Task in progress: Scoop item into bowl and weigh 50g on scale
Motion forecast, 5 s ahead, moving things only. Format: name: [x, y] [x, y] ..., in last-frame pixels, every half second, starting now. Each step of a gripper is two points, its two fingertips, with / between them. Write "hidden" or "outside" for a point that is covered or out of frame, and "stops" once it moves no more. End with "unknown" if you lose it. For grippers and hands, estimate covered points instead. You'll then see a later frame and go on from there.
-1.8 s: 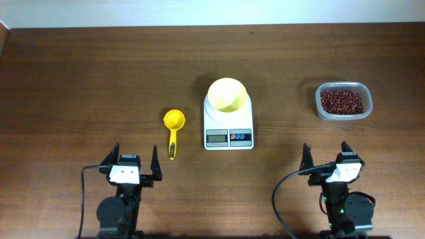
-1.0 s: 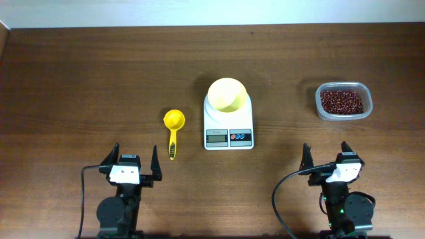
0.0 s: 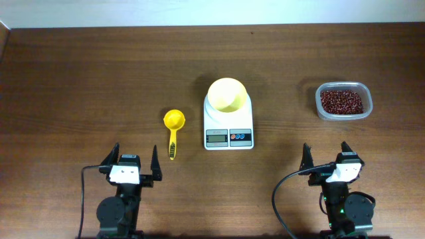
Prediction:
robot's left gripper: [118, 145]/[154, 146] [118, 145]/[154, 146] [118, 145]/[154, 146] [118, 145]/[154, 146] [119, 145]/[154, 146] [122, 131]/[158, 135] [156, 109]/[184, 113] [149, 115]/[178, 117] [149, 121]/[178, 122] [149, 123]/[177, 125] [160, 124]/[168, 124]

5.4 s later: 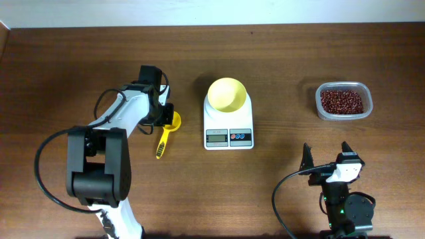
yellow measuring scoop: [168, 129] [168, 108] [171, 85] [158, 90] [157, 89] [163, 86] [185, 82] [212, 77] [218, 76] [220, 76] [226, 76]
robot's left gripper: [163, 122]/[164, 122] [163, 102]/[163, 102] [163, 77]/[163, 77] [144, 94]/[144, 94] [142, 92]/[142, 91] [142, 92]/[142, 92] [177, 91]/[177, 91] [200, 87]/[201, 86] [207, 85]/[207, 85] [208, 85]/[208, 85] [207, 105]/[207, 69]
robot's right gripper: [307, 144]/[342, 143] [307, 144]/[342, 143] [307, 144]/[342, 143] [307, 144]/[342, 143] [318, 133]/[358, 134] [261, 96]/[281, 84] [225, 90]/[235, 95] [223, 75]/[233, 81] [221, 73]/[228, 77] [226, 73]/[226, 73] [228, 79]/[228, 79]

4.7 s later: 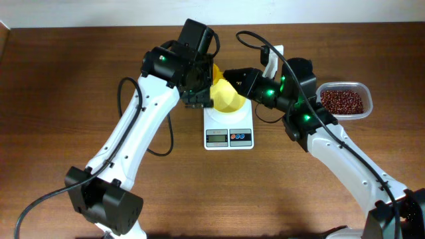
yellow measuring scoop: [221, 77] [230, 76] [236, 75] hidden hidden hidden hidden hidden hidden [361, 83] [360, 83]
robot's left gripper: [208, 100]/[208, 70] [205, 109]/[206, 74] [182, 100]/[200, 67] [172, 103]/[197, 76] [158, 100]/[189, 82] [227, 111]/[227, 111] [247, 127]/[247, 127] [236, 131]/[236, 131] [234, 135]/[234, 135] stops
robot's right gripper: [227, 73]/[227, 73] [229, 78]/[229, 78] [244, 73]/[244, 73] [285, 53]/[285, 53] [366, 69]/[366, 69] [367, 69]/[367, 69] [364, 69]/[364, 69] [363, 70]/[363, 70] [363, 70]/[363, 70] [368, 72]/[369, 72] [367, 73]/[367, 73]

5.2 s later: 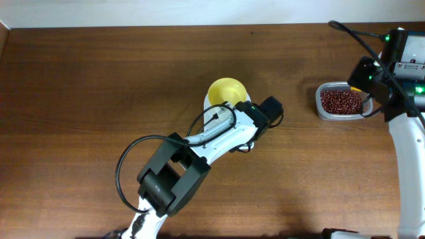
robot's left gripper: [232, 137]/[232, 137] [235, 134]/[235, 134] [234, 135]/[234, 135] [224, 138]/[224, 138] [136, 109]/[136, 109] [136, 114]/[136, 114] [222, 134]/[222, 134] [231, 133]/[231, 133] stops

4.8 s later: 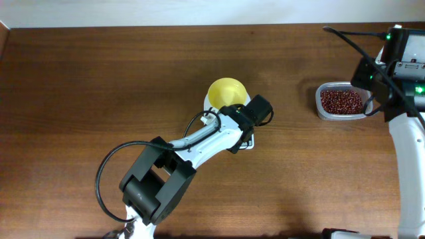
robot's left gripper: [232, 135]/[232, 135] [232, 135]/[232, 135] [232, 134]/[232, 134] [186, 145]/[199, 136] [159, 122]/[189, 130] [140, 81]/[170, 93] [182, 84]/[208, 103] [192, 100]/[216, 120] [183, 100]/[205, 130] [190, 104]/[212, 132] [189, 106]/[211, 134]
robot's right gripper: [373, 70]/[373, 70] [373, 70]/[373, 70] [373, 70]/[373, 70] [373, 70]/[373, 70] [383, 71]/[383, 71] [381, 74]/[381, 74] [369, 76]/[369, 76] [366, 84]/[366, 84] [365, 84]/[366, 84] [365, 84]/[365, 84] [362, 82]/[362, 82]

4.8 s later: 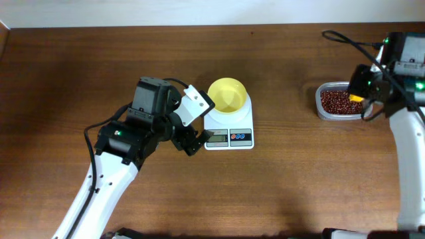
yellow measuring scoop: [359, 92] [357, 95] [354, 97] [350, 99] [346, 100] [347, 102] [353, 98] [342, 91] [318, 86] [287, 87] [257, 87]
robot's right gripper: [364, 83]/[364, 83] [366, 88]/[366, 88] [349, 91]/[349, 91] [347, 97]/[347, 97] [348, 99]/[348, 99] [347, 103]/[347, 103] [357, 99]/[357, 99] [365, 93]/[365, 93] [320, 86]/[320, 86] [273, 78]/[273, 78] [253, 84]/[253, 84]

